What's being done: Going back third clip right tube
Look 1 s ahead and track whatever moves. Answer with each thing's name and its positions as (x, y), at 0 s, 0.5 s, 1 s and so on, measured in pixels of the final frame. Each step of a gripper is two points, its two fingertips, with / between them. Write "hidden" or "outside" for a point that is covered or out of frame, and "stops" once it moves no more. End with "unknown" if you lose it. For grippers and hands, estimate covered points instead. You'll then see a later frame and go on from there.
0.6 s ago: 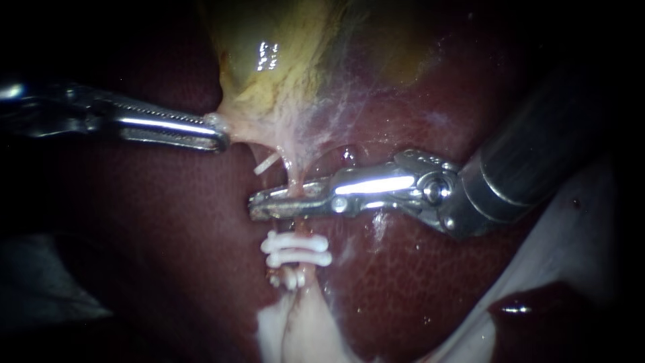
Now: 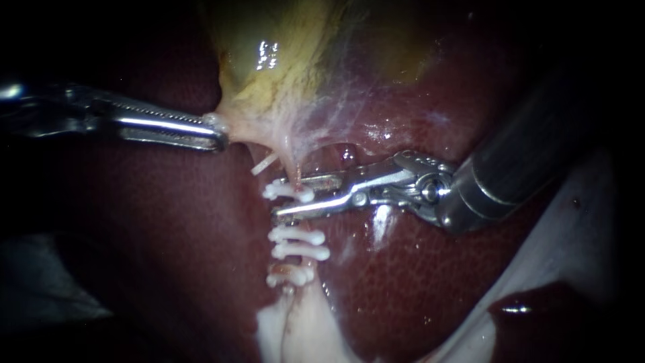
right gripper: (277, 186)/(274, 215) (311, 182)/(309, 225) (362, 178)/(363, 236)

